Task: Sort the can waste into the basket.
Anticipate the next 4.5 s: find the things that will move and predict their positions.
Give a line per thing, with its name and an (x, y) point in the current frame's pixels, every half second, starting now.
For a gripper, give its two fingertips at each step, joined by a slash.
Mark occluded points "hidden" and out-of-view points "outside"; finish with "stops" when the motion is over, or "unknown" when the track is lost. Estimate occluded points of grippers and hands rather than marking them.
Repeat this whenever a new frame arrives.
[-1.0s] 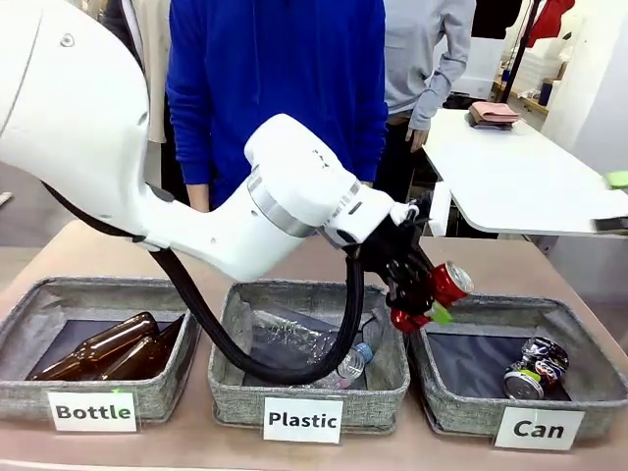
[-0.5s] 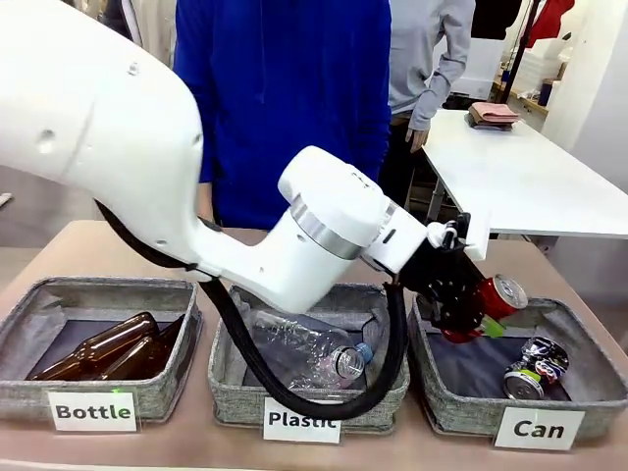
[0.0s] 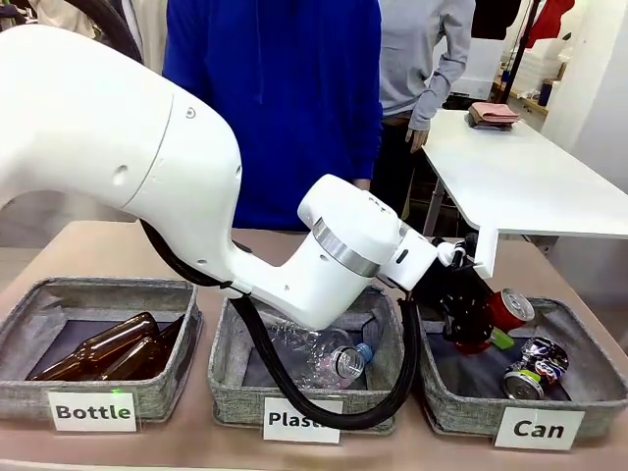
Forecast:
crushed red can: (493, 322) (491, 358) (497, 360) (503, 361) stops
crushed black and green can: (536, 369) (536, 369) (545, 373) (554, 378) stops
large clear plastic bottle: (303, 344) (303, 344) (309, 338) (315, 331) (314, 340) stops
robot's left gripper: (503, 342)/(506, 312) (499, 340)/(502, 308) (488, 299)/(489, 258) (392, 239)/(388, 207) (271, 191)/(265, 178) (133, 157)/(142, 172) (80, 198)/(98, 225) stops
robot's right gripper: outside outside outside outside (530, 262)/(523, 229) (483, 231)/(480, 189) (483, 204)/(493, 154) (479, 207)/(489, 158) stops

